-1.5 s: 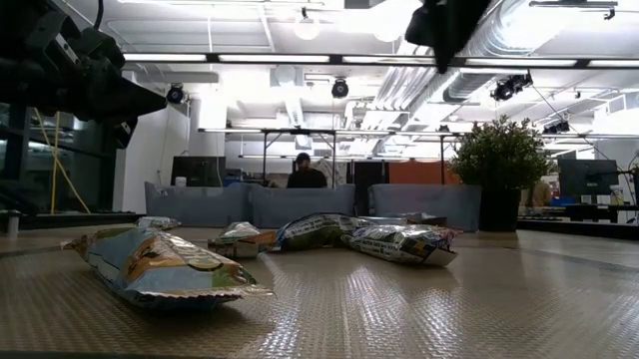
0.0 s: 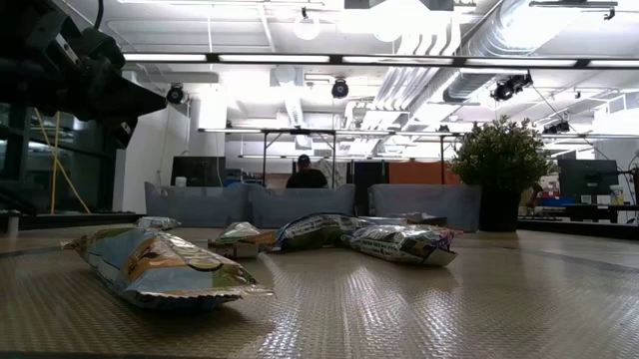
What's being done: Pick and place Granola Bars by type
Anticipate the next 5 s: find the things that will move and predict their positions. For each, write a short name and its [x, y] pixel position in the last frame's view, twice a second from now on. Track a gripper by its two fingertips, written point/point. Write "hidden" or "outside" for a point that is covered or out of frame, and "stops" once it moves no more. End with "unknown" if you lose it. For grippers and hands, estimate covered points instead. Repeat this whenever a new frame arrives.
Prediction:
robot's right gripper: outside outside outside outside outside outside outside outside outside outside outside/[628, 95]

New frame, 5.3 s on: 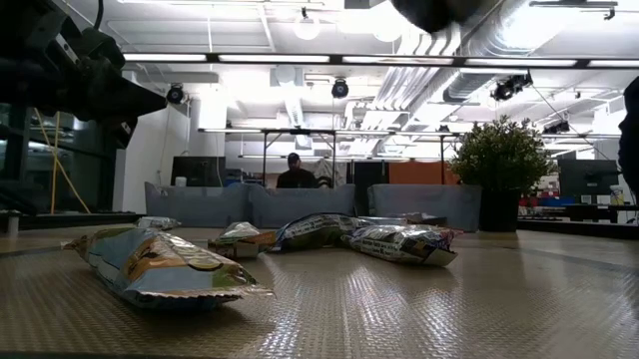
dark silver-wrapped granola bar: hidden hidden hidden hidden [275, 12] [291, 85] [300, 130] [307, 162] [319, 178] [330, 185] hidden
robot's right gripper: outside outside outside outside outside [278, 84]/[283, 87] [304, 122]/[307, 125] [296, 155]/[299, 157] [310, 174]/[313, 175] [322, 184]/[324, 185] [310, 177]/[314, 180]

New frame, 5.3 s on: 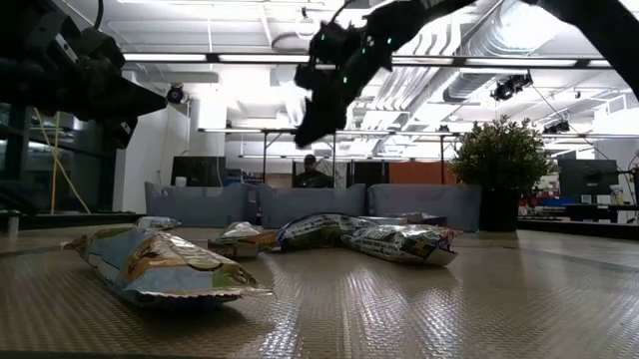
pink and blue granola bar: [423, 234] [423, 234] [423, 234] [423, 234] [423, 234] [429, 235] [434, 236] [435, 236] [435, 236] [421, 219] [350, 145]
robot's right gripper: [295, 143]/[299, 147] [297, 13]/[290, 39] [399, 82]/[377, 97] [452, 192]/[420, 191] [434, 222]/[407, 216] [439, 241]/[412, 234] [451, 257]/[426, 251] [443, 257]/[427, 253] [441, 257]/[429, 254] [414, 229]/[406, 229] [343, 153]/[338, 161]

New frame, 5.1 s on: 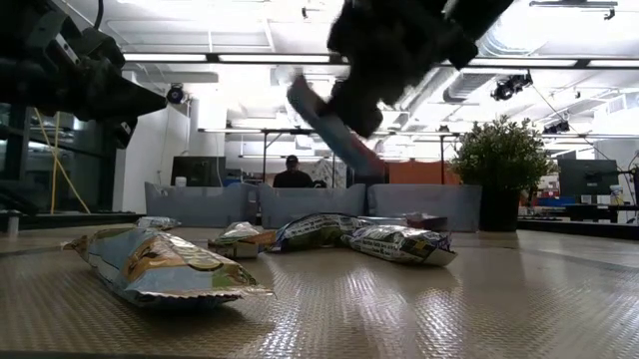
pink and blue granola bar: [335, 130] hidden hidden hidden hidden [393, 29] [387, 133] [405, 172] [420, 202] [420, 208] [420, 211]
robot's right gripper: [316, 116]/[313, 126] outside outside outside outside [382, 25]/[388, 26] [377, 133]/[382, 134] [393, 174]/[399, 174] [412, 207]/[419, 207] [404, 205]/[412, 206] [394, 188]/[404, 190]

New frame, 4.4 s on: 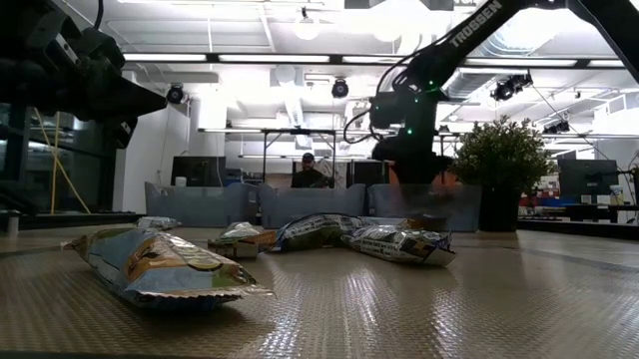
red and orange granola bar: [399, 222] [399, 222] [399, 222] [399, 222] [399, 222] [399, 222] [399, 222] [398, 223] [388, 225] [382, 227] [380, 227]
robot's right gripper: [408, 205]/[414, 206] [398, 198]/[409, 199] [361, 114]/[367, 122] [346, 50]/[348, 63] [354, 59]/[352, 67] [381, 123]/[367, 126] [402, 182]/[380, 182] [381, 186]/[364, 187] [384, 218]/[369, 220] [380, 237]/[366, 238] [379, 247]/[367, 248]

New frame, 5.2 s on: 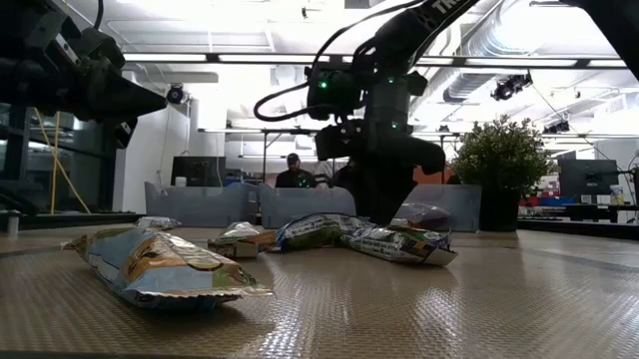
red and orange granola bar: [379, 227] [377, 227] [371, 226] [365, 225] [359, 225] [356, 225] [354, 225] [336, 223] [315, 220] [294, 217] [237, 132]
robot's right gripper: [377, 249]/[366, 249] [375, 243]/[367, 243] [341, 210]/[337, 212] [339, 210]/[336, 212] [353, 234]/[344, 234] [371, 259]/[361, 255] [363, 259]/[358, 257] [359, 258]/[357, 258] [340, 244]/[338, 244] [308, 234]/[308, 234] [238, 151]/[238, 154]

